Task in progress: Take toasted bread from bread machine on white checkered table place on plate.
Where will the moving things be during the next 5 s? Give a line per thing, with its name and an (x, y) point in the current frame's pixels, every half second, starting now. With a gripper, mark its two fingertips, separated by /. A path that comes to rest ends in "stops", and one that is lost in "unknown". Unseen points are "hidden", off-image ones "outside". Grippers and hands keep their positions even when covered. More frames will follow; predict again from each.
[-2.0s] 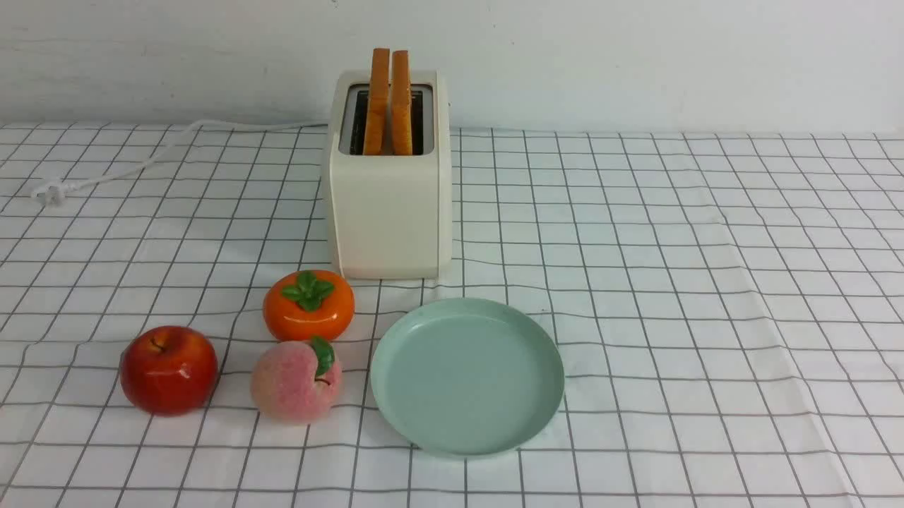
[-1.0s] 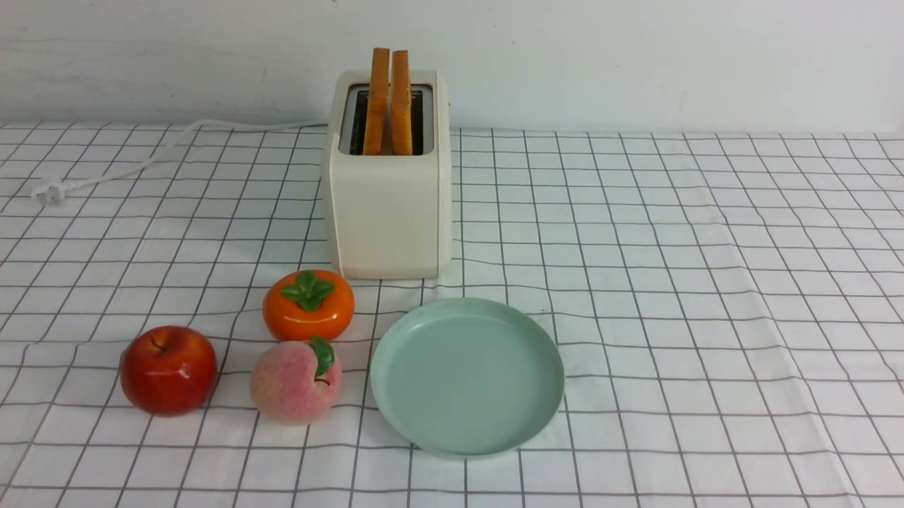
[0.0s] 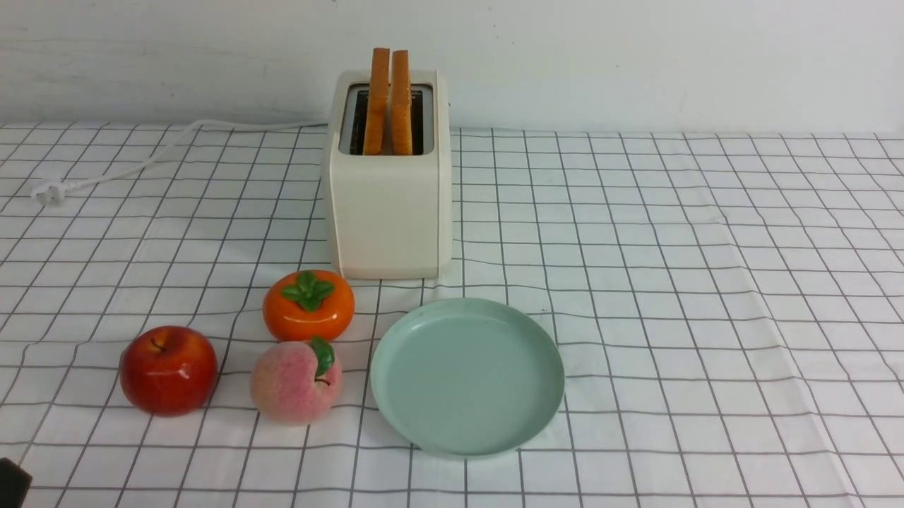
toasted bread slice: (377, 119) (377, 119) (377, 119) (377, 119) (377, 118) (375, 118) (375, 117) (370, 115) (384, 143) (428, 218) (472, 294)
robot's left gripper: outside/(10, 484) outside outside (311, 128)/(317, 129) (346, 110)/(383, 115) (350, 115)/(386, 120) (362, 104)/(398, 108) (352, 88)/(394, 92) (366, 77)/(374, 77) outside (447, 159)/(458, 159)

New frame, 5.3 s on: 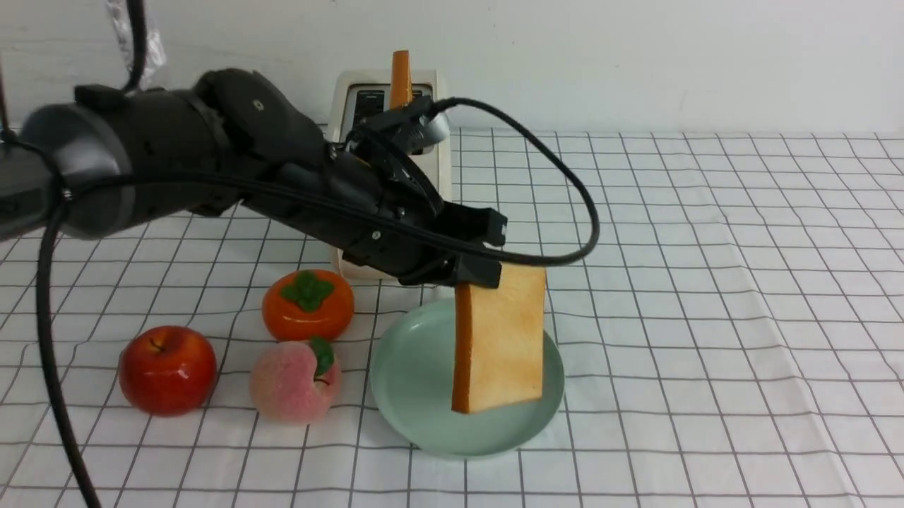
toasted bread slice: (499, 339) (483, 361) (468, 382) (469, 370) stops
toasted bread slice: (403, 120) (403, 120) (403, 120) (403, 120) (403, 120) (403, 120) (403, 120) (396, 95) (390, 70) (465, 64) (478, 248)
robot's left gripper: (486, 276)/(495, 275) (464, 316)/(490, 315) (400, 243)/(460, 261) (355, 135)/(355, 135) (242, 214)/(242, 214) (100, 342)/(100, 342) (104, 356)/(110, 359) (99, 349)/(139, 372) (84, 241)/(84, 241) (78, 248)/(78, 248) (84, 269)/(84, 269)
robot's right gripper: outside outside outside outside (747, 259)/(749, 258) (420, 161)/(431, 158) (367, 107)/(415, 99) (388, 91)/(414, 88) (386, 48)/(397, 47) outside (526, 263)/(537, 260)

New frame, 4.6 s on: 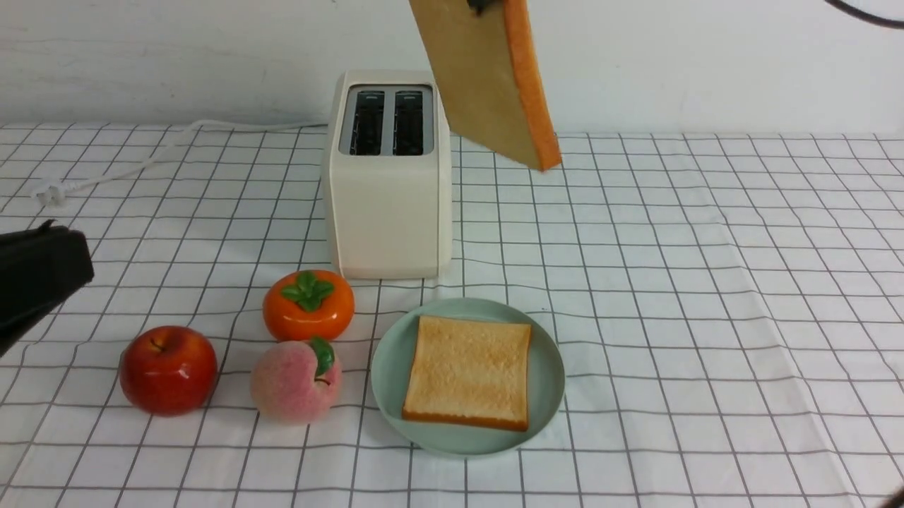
toasted bread slice: (484, 64) (476, 294) (450, 355) (455, 374) stops
robot's left gripper: (78, 250)/(78, 250) (84, 269)/(84, 269) (84, 271)/(84, 271) (91, 301)/(91, 301) outside outside outside outside outside outside outside
robot's right gripper: outside (510, 269)/(520, 269) (469, 297)/(479, 300) (574, 227)/(617, 233) outside outside outside outside stops

